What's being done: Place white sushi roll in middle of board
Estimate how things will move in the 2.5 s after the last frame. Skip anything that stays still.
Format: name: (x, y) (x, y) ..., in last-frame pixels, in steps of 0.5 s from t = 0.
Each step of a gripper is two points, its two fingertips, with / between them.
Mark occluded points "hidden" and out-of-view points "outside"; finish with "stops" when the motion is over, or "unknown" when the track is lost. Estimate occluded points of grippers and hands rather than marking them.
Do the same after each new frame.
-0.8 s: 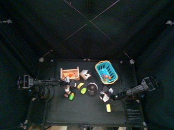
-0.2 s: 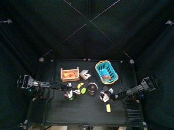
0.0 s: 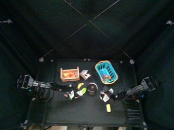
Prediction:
robot's left gripper: (79, 92)/(80, 97) (82, 95)/(84, 99) (83, 95)/(85, 99) (83, 96)/(84, 101) (85, 100)/(83, 105) (86, 99)/(84, 105)

